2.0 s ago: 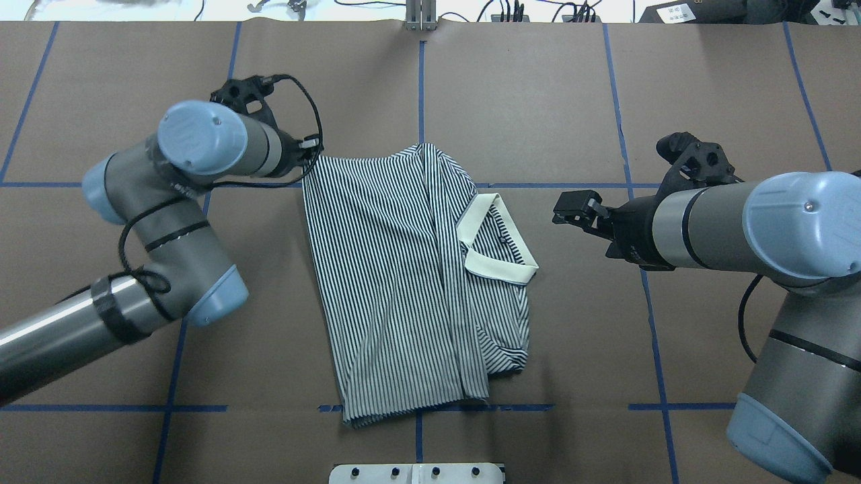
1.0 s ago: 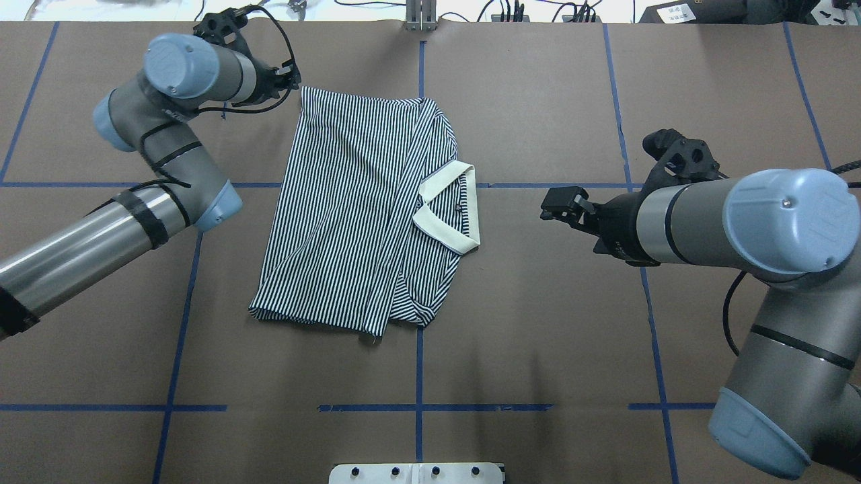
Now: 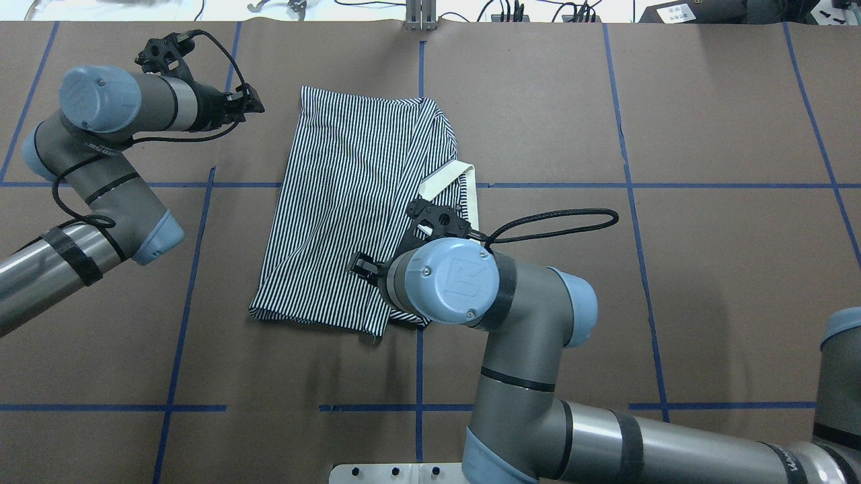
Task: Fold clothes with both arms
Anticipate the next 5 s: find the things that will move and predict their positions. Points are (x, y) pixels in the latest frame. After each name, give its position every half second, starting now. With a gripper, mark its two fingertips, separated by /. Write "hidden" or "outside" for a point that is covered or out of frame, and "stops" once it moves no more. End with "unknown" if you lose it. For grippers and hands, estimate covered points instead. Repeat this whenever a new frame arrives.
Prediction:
robot's right gripper: (366, 273)/(414, 294) (356, 299)/(394, 314) (360, 309)/(395, 322) (367, 322)/(387, 330) (366, 323)/(391, 333) (377, 328)/(379, 328) (376, 319)/(376, 319) (370, 313)/(391, 321) (369, 317)/(393, 326) (373, 324)/(389, 330) (380, 327)/(380, 327)

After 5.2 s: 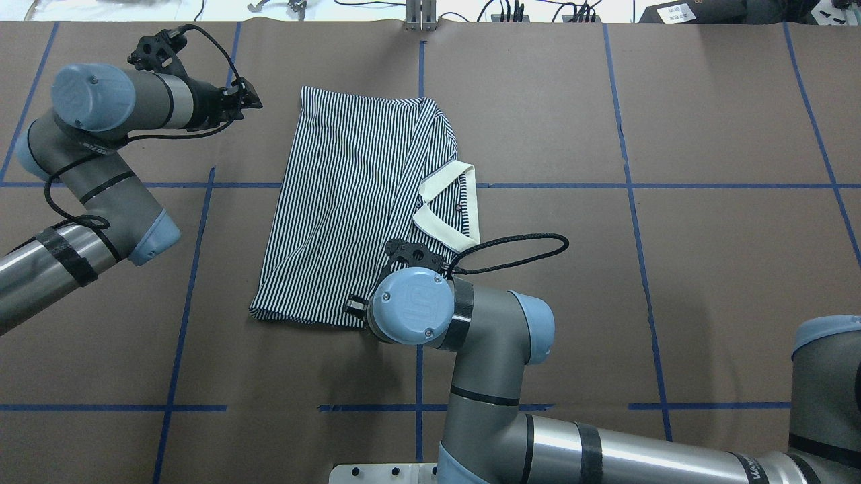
robot's right gripper: (379, 322)/(379, 322) (386, 283)/(386, 283) (433, 288)/(433, 288) (434, 312)/(446, 315) (424, 274)/(452, 282) (413, 289)/(438, 301) (413, 304)/(437, 319) (406, 286)/(428, 305) (398, 283)/(423, 305) (401, 283)/(427, 309) (411, 291)/(434, 320)

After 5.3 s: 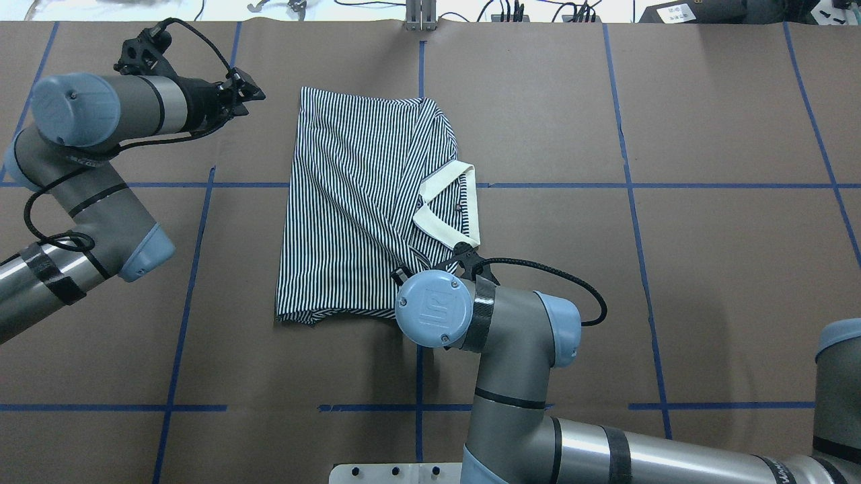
striped shirt with white collar: (370, 210) (370, 210) (370, 210) (371, 210) (376, 216) (383, 229) (387, 238) (389, 241) (389, 241) (389, 238) (388, 210)
robot's left gripper: (247, 109)/(263, 94) (241, 115)/(257, 100) (236, 118)/(252, 103) (236, 119)/(252, 104) (251, 124)/(266, 108) (276, 183)/(290, 166) (281, 285)/(299, 265) (304, 358)/(326, 337) (317, 373)/(338, 353) (324, 353)/(326, 351) (322, 258)/(322, 257)
robot's right gripper: (411, 292)/(432, 321) (410, 293)/(430, 320) (410, 295)/(427, 318) (416, 306)/(417, 307) (432, 307)/(432, 308) (452, 317)/(453, 318) (453, 329)/(454, 329) (451, 331)/(451, 332) (451, 331)/(452, 332) (451, 330)/(452, 331) (456, 275)/(457, 276)

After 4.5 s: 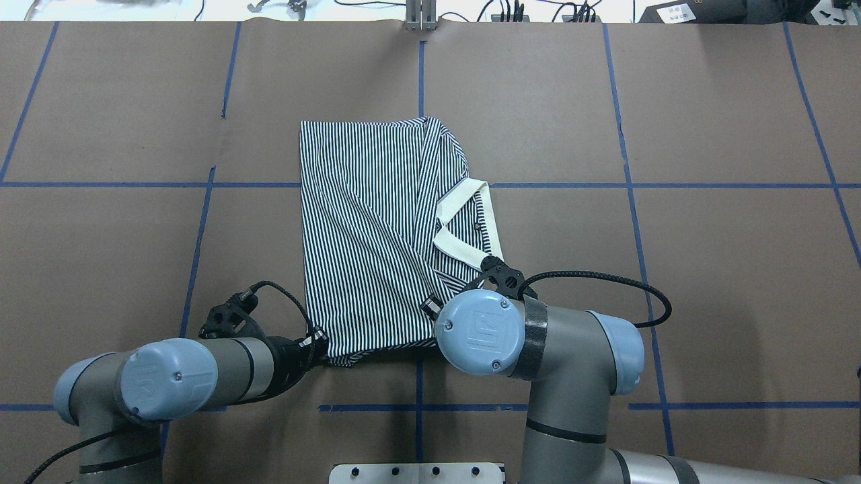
striped shirt with white collar: (389, 241) (388, 213) (385, 194) (381, 185) (378, 174) (375, 163) stops
robot's left gripper: (323, 357)/(328, 352) (323, 270)/(323, 269) (298, 187)/(299, 186) (297, 167)/(297, 166) (296, 127)/(297, 126) (282, 91)/(291, 86) (273, 90)/(313, 70) (292, 111)/(334, 92) (200, 104)/(245, 105) outside/(43, 71) outside
robot's right gripper: (452, 331)/(452, 332) (455, 285)/(456, 286) (439, 202)/(439, 203) (431, 162)/(431, 163) (433, 136)/(435, 137) (436, 99)/(451, 109) (432, 74)/(472, 100) (452, 80)/(494, 104) (540, 93)/(587, 110) (722, 78)/(772, 82) outside

